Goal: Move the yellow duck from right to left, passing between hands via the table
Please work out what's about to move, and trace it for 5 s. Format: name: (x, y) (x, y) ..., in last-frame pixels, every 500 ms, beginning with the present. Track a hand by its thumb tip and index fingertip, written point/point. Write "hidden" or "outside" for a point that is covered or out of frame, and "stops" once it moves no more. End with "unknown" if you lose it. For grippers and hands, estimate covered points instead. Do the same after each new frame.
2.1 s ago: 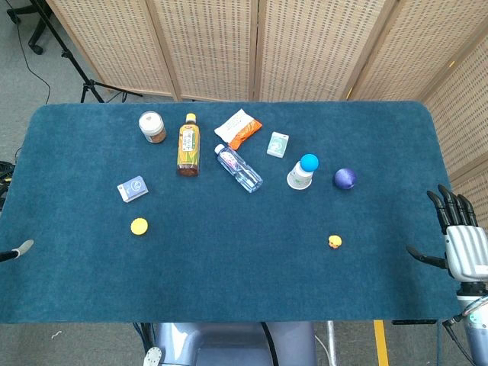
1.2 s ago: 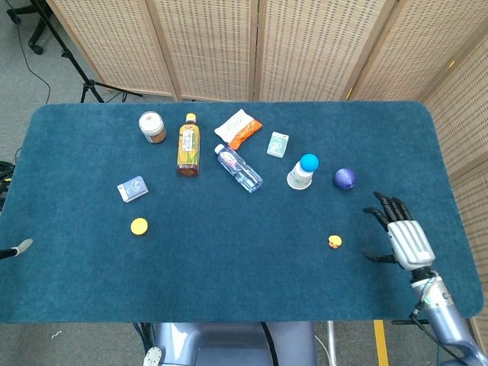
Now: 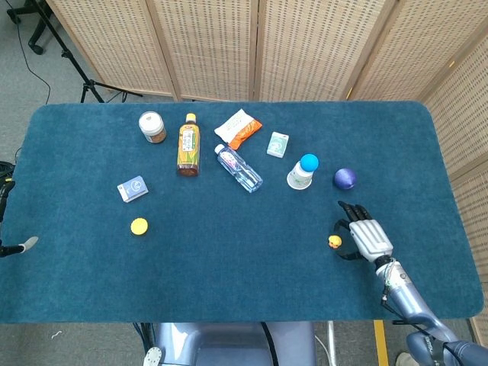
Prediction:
small yellow duck: (335, 242) (335, 242) (335, 242) (332, 239) (312, 231) (265, 226) (243, 231) (235, 242) (238, 242) stops
left robot hand: (37, 238)/(13, 182) (38, 238)/(14, 182) (38, 239)/(15, 182) (38, 239)/(15, 182) (37, 239)/(14, 182) (37, 240)/(14, 183) (37, 240)/(15, 183) (37, 239)/(17, 182) (38, 239)/(17, 182) (38, 239)/(18, 182) (68, 233)/(63, 176)
right robot hand: (336, 251)/(335, 231) (337, 249)/(336, 233) (336, 248)/(336, 234) (334, 246)/(333, 232) (316, 238)/(313, 224) (270, 233)/(264, 218) (248, 238)/(240, 224) (241, 248)/(232, 234) (245, 250)/(232, 233) (254, 249)/(234, 221) (316, 231)/(310, 186)

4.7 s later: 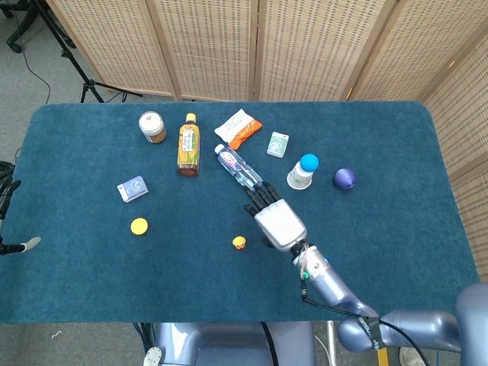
small yellow duck: (239, 242) (239, 242) (239, 242) (239, 242) (239, 242) (239, 242) (239, 242) (239, 242) (222, 227) (185, 213) (138, 217)
left robot hand: (40, 239)/(20, 181) (87, 230)/(91, 173) (147, 239)/(166, 197) (199, 246)/(223, 218) (224, 248)/(242, 228) (229, 248)/(244, 231) (231, 249)/(244, 235) (233, 249)/(245, 237) (217, 233)/(227, 221) (180, 219)/(189, 207) (133, 223)/(142, 211)
right robot hand: (264, 241)/(246, 207) (350, 225)/(352, 172) (379, 241)/(389, 187) (395, 250)/(410, 196) (395, 250)/(410, 196) (396, 249)/(411, 194) (396, 249)/(411, 194) (395, 249)/(411, 194) (395, 250)/(409, 195) (392, 251)/(406, 197) (391, 252)/(405, 197)

